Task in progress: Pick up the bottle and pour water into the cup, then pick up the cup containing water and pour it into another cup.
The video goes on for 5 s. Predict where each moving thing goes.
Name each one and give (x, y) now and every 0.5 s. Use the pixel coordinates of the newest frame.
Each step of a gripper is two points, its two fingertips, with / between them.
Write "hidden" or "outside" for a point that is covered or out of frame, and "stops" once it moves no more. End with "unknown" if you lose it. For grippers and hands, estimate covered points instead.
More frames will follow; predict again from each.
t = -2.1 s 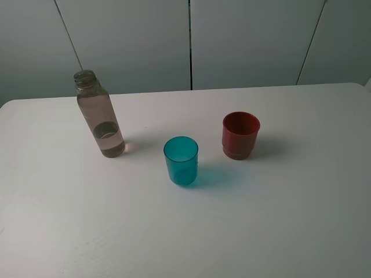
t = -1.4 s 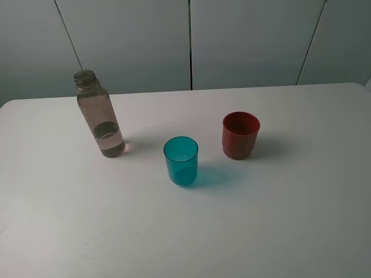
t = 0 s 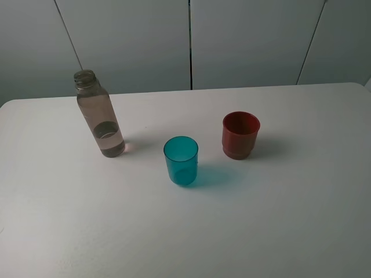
black robot gripper: outside outside (20, 142)/(1, 114) (41, 146)/(20, 133) (68, 152)/(53, 141) (84, 151)/(69, 141) (93, 147)/(77, 138) (97, 141)/(81, 133) (100, 134)/(85, 128) (105, 128)/(89, 121) (110, 125)/(94, 118)

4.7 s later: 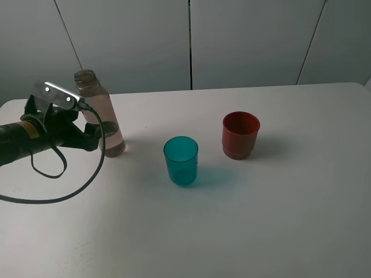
translucent brown bottle: (100, 115) (100, 114) (101, 113) (101, 112) (101, 112) (103, 111) (103, 111) (103, 111) (104, 111) (105, 109) (107, 100)
black robot gripper: (109, 127)/(93, 119) (111, 124)/(95, 117) (113, 121)/(97, 114) (115, 118)/(98, 111) (119, 119)/(102, 112) (125, 117)/(108, 110) (125, 118)/(109, 110) (126, 119)/(109, 111) (125, 119)/(110, 111) (125, 118)/(111, 109) (127, 110)/(113, 101)

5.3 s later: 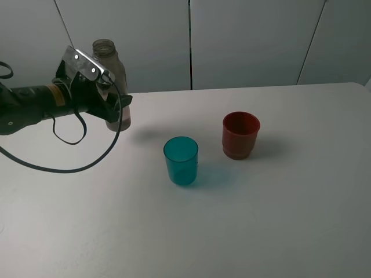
translucent brown bottle: (112, 86) (126, 79) (140, 73) (144, 80) (150, 89) (154, 97) (153, 99) (153, 102) (151, 103) stops
black robot gripper: (132, 99)/(118, 89) (143, 96)/(130, 82) (154, 93)/(141, 75) (153, 100)/(147, 79) (154, 106)/(154, 82) (155, 111)/(160, 86) (153, 112)/(160, 88) (151, 113)/(161, 90) (149, 114)/(160, 92) (148, 114)/(162, 94) (148, 113)/(163, 94)

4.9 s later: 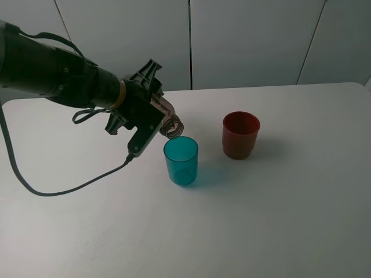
translucent brown bottle: (151, 105) (150, 104) (148, 102) (150, 101) (152, 100) (154, 98) (155, 96) stops
black robot gripper: (148, 114)/(163, 94) (147, 112)/(163, 93) (145, 110)/(161, 91) (146, 109)/(163, 90) (148, 107)/(165, 89) (149, 105)/(167, 87) (149, 103)/(168, 85) (149, 102)/(169, 86) (149, 101)/(170, 86) stops

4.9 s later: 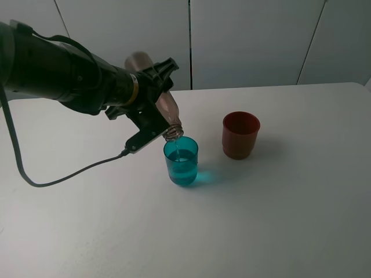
translucent brown bottle: (155, 96) (155, 95) (158, 93) (161, 91) (163, 88) (163, 86) (164, 89) (158, 86) (145, 76) (136, 68) (135, 81)
black robot gripper: (148, 100)/(172, 87) (147, 99)/(173, 88) (150, 97)/(175, 87) (154, 94)/(179, 85) (156, 91)/(182, 83) (156, 88)/(183, 81) (158, 93)/(180, 80) (158, 95)/(169, 76) (154, 92)/(147, 67) (150, 86)/(137, 66) (151, 94)/(138, 80)

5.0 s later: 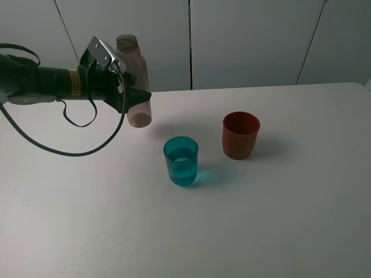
translucent brown bottle: (134, 82) (136, 77) (130, 81) (131, 85) (131, 86) (131, 87) (131, 89) stops
black robot gripper: (151, 95)/(138, 80) (152, 88)/(139, 75) (146, 90)/(132, 79) (147, 92)/(133, 81) (147, 93)/(133, 82) (148, 95)/(132, 82) (142, 99)/(125, 86) (133, 104)/(117, 93) (124, 112)/(108, 101) (117, 125)/(103, 109) (110, 139)/(98, 116)

